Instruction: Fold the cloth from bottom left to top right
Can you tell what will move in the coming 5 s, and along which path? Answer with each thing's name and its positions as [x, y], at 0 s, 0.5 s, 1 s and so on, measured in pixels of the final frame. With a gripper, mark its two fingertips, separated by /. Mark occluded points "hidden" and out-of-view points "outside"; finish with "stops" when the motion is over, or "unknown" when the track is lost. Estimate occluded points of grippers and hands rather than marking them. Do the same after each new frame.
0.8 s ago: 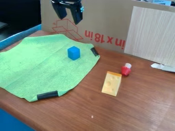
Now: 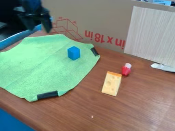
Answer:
green cloth: [44, 66] [44, 66] [44, 66] [44, 66] [44, 66] [43, 66] [43, 66] [51, 64] [59, 62] [66, 59] [69, 59]
robot gripper: [31, 30]/[48, 33] [16, 43]/[27, 46] [0, 56]/[6, 59] outside outside outside outside outside [45, 38]/[49, 38] [72, 40]/[75, 40] [80, 41]/[87, 40]

